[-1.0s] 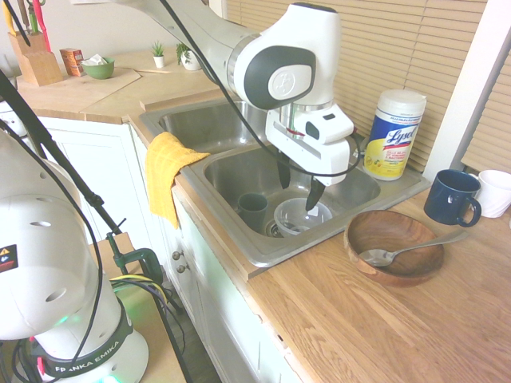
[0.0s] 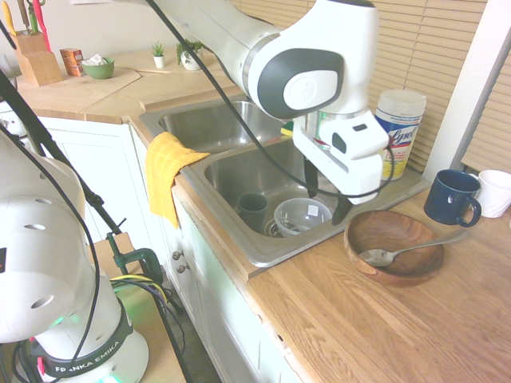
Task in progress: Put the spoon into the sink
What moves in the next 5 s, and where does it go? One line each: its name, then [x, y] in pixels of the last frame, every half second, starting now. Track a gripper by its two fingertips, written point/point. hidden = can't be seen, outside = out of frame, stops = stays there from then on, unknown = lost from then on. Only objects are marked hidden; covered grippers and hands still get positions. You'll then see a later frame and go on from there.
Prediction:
metal spoon: [412, 248] [412, 248] [412, 248] [412, 248] [412, 248] [412, 248] [412, 248] [409, 243] [410, 239] [416, 234] [402, 195]
gripper: [339, 217]/[316, 192] [367, 232]/[342, 202] [395, 251]/[370, 217] [413, 252]/[389, 217] [412, 253]/[391, 216] [414, 254]/[394, 216] [410, 252]/[397, 226] [402, 245]/[397, 236] [401, 240]/[401, 240] [409, 233]/[409, 233] [406, 195]/[406, 195]

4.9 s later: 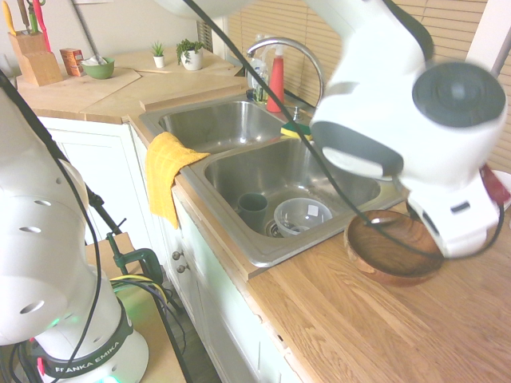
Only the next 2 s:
metal spoon: [418, 215] [359, 138] [304, 153] [281, 180] [279, 211]
gripper: [411, 212]/[411, 212] [363, 140]/[363, 140] [293, 141]/[293, 141] [280, 188]/[280, 188] [279, 199]/[279, 199]

